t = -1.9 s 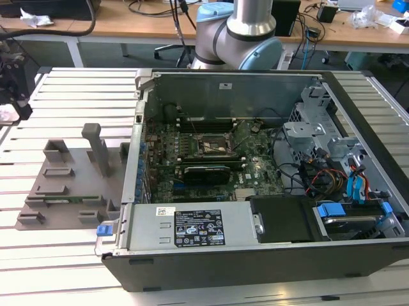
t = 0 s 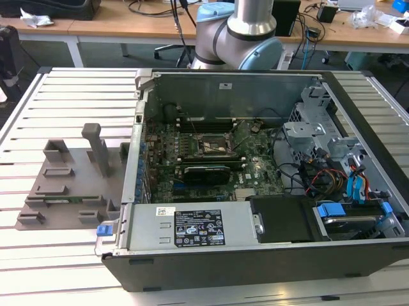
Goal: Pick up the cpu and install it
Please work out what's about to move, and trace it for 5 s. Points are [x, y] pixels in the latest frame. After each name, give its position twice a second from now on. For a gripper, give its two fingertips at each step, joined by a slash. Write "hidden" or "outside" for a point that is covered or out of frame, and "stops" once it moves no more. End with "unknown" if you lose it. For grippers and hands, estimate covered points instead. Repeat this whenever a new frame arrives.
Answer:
silver CPU chip: [0, 94] [0, 94] [0, 93] [6, 92] [15, 92] [23, 92] [28, 92] [33, 92] [38, 92] [42, 93] [45, 93]
gripper: [28, 114]/outside [27, 112]/outside [33, 112]/[3, 113] [44, 112]/[14, 112] [51, 111]/[22, 112] [58, 111]/[29, 112] [64, 111]/[35, 112] [67, 111]/[39, 112] [69, 112]/[41, 112] [71, 112]/[43, 113] [75, 112]/[46, 113]

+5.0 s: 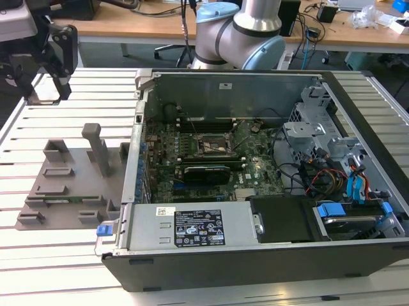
silver CPU chip: [45, 93] [48, 93] [52, 94] [61, 95] [70, 96] [79, 97] [87, 98] [94, 98] [100, 98] [107, 99] [112, 99]
gripper: [75, 112]/[46, 113] [77, 112]/[49, 113] [82, 112]/[54, 113] [100, 113]/[72, 114] [103, 114]/[76, 114] [106, 114]/[79, 115] [109, 114]/[83, 115] [114, 115]/[87, 115] [117, 115]/[91, 116] [126, 114]/[101, 115] [134, 113]/[108, 114]

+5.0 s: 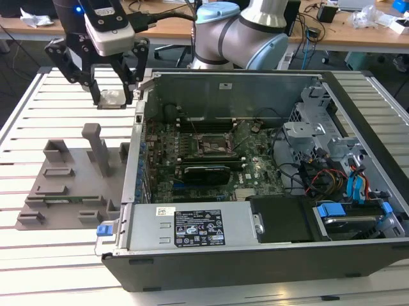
silver CPU chip: [112, 99] [120, 98] [128, 98] [136, 98] [142, 98] [148, 98] [154, 98] [159, 98] [166, 97] [173, 97] [181, 97]
gripper: [134, 113]/[108, 114] [140, 112]/[115, 113] [147, 112]/[122, 113] [153, 112]/[128, 112] [159, 111]/[134, 112] [164, 111]/[139, 112] [170, 111]/[146, 112] [175, 110]/[151, 111] [181, 110]/[157, 111] [187, 110]/[163, 110] [195, 109]/[170, 110]

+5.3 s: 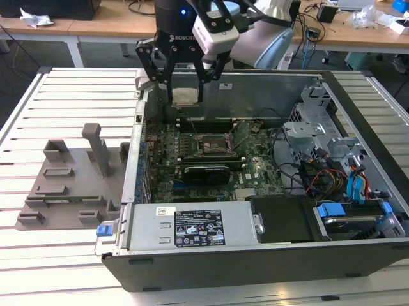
silver CPU chip: [185, 97] [190, 97] [196, 96] [201, 96] [207, 96] [213, 96] [219, 96] [219, 98] [219, 100] [220, 101] [220, 104]
gripper: [198, 109]/[174, 109] [203, 108]/[179, 109] [208, 108]/[184, 109] [213, 108]/[189, 108] [218, 107]/[194, 108] [224, 107]/[200, 108] [228, 107]/[205, 107] [230, 105]/[207, 105] [229, 106]/[207, 107] [229, 110]/[207, 110] [229, 113]/[207, 114]

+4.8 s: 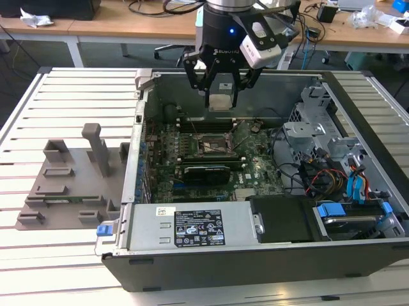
silver CPU chip: [220, 103] [220, 106] [220, 109] [220, 111] [221, 113] stops
gripper: [229, 112]/[207, 112] [229, 115]/[208, 116] [229, 117]/[208, 118] [229, 119]/[208, 120] [229, 121]/[208, 121] [230, 122]/[209, 123] [230, 124]/[209, 125] [230, 126]/[209, 127] [229, 124]/[208, 125] stops

